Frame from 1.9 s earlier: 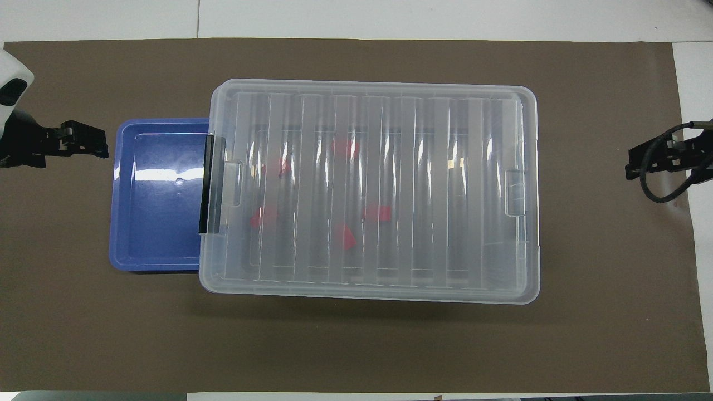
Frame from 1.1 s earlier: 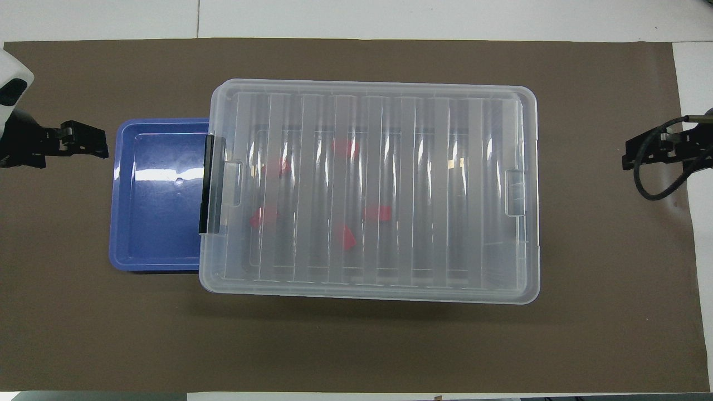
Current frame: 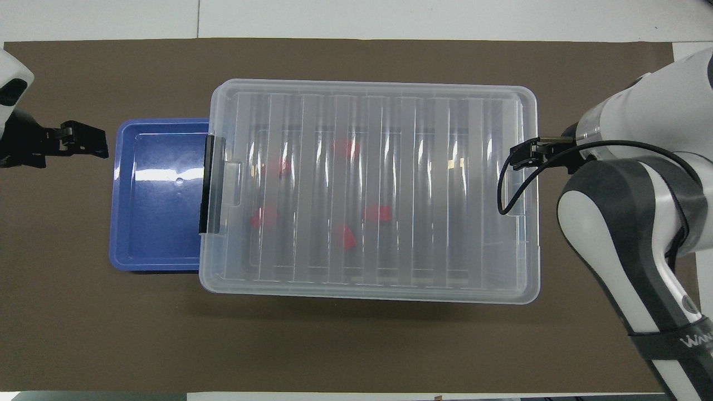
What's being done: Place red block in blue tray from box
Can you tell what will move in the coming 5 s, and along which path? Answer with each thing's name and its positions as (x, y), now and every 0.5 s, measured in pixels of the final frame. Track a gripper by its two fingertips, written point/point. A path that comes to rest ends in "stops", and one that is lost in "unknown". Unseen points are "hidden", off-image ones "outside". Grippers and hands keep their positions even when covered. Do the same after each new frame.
clear ribbed plastic lid: (372, 189) (372, 189) (376, 189) (406, 189) (428, 189) (449, 190) (468, 191) (487, 193) stops
robot's left gripper: (98, 149)/(39, 159) (98, 149)/(39, 159) (98, 149)/(39, 159) (99, 149)/(40, 159) (102, 152)/(43, 162) (146, 157)/(89, 161) (214, 171)/(161, 175) (277, 196)/(229, 198) (291, 201)/(248, 199) (293, 204)/(255, 184) (287, 222)/(255, 196)
robot's right gripper: (568, 171)/(518, 169) (567, 185)/(519, 183) (580, 188)/(532, 188) (614, 185)/(566, 187) (635, 181)/(587, 185) (654, 181)/(605, 186) (680, 182)/(632, 189) (694, 184)/(646, 192) (697, 183)/(649, 191) (707, 174)/(656, 184) outside/(659, 182)

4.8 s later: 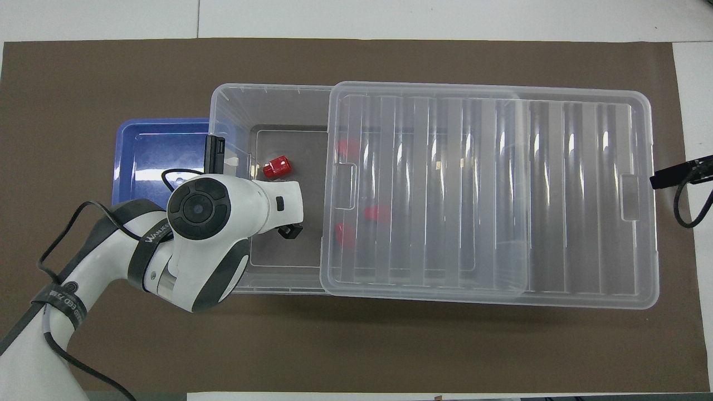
red block: hidden hidden hidden hidden hidden hidden hidden (236, 213) (186, 211) (136, 209) (131, 194)
robot's left gripper: (289, 217)/(255, 191) (285, 228)/(258, 198) (284, 233)/(261, 202) (284, 234)/(261, 202) (284, 233)/(262, 203) (280, 226)/(272, 214) (279, 212)/(270, 201) (264, 201)/(251, 190) (207, 203)/(189, 194) (138, 187)/(119, 183) (154, 177)/(139, 177)
robot's right gripper: (711, 171)/(659, 182) (707, 180)/(650, 189) (704, 186)/(647, 194) (700, 191)/(643, 197) (703, 191)/(646, 197) stops

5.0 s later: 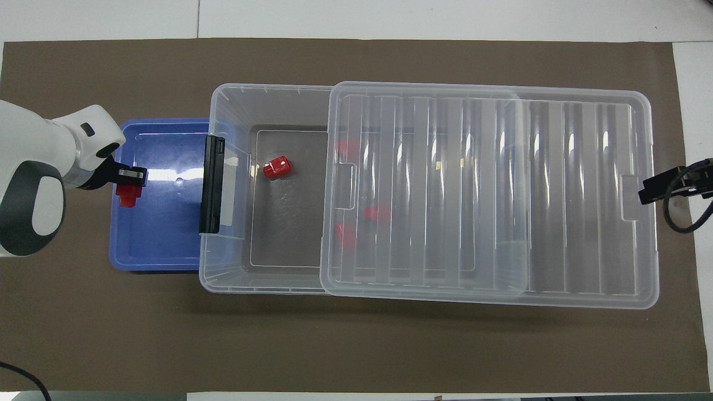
clear ribbed plastic lid: (490, 193) (490, 193) (490, 193) (490, 193) (490, 193) (490, 193) (490, 193) (490, 193) (490, 193) (483, 192) (464, 191)
red block: (129, 194) (169, 193) stops
robot's left gripper: (152, 177)/(137, 176) (176, 178)/(162, 180) (180, 168)/(143, 174) (138, 156)/(91, 163) (106, 154)/(52, 161) (101, 158)/(45, 165) (99, 165)/(43, 172) (89, 166)/(32, 173) stops
robot's right gripper: (705, 192)/(648, 198) (706, 192)/(648, 198) (706, 192)/(648, 198) (706, 192)/(648, 198) (707, 192)/(649, 198) (706, 174)/(665, 178) (690, 187)/(690, 187) (691, 203)/(691, 203) (670, 206)/(669, 206) (656, 205)/(655, 205) (635, 201)/(634, 201)

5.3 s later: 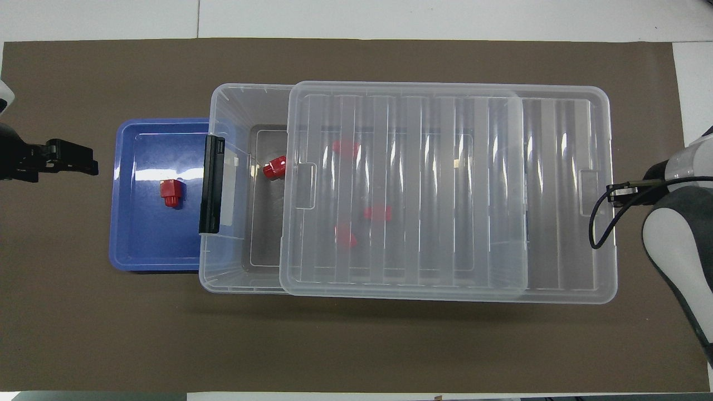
clear ribbed plastic lid: (449, 190) (428, 189) (408, 189) (396, 189) (393, 189) (382, 189) stops
robot's right gripper: (617, 201)/(617, 201) (595, 200)/(595, 200) (573, 198)/(572, 198) (559, 199)/(559, 199) (557, 199)/(557, 199) (547, 200)/(546, 200) (543, 200)/(543, 200) (560, 197)/(560, 197) (637, 190)/(636, 190) (656, 190)/(626, 187) (687, 187)/(625, 180)

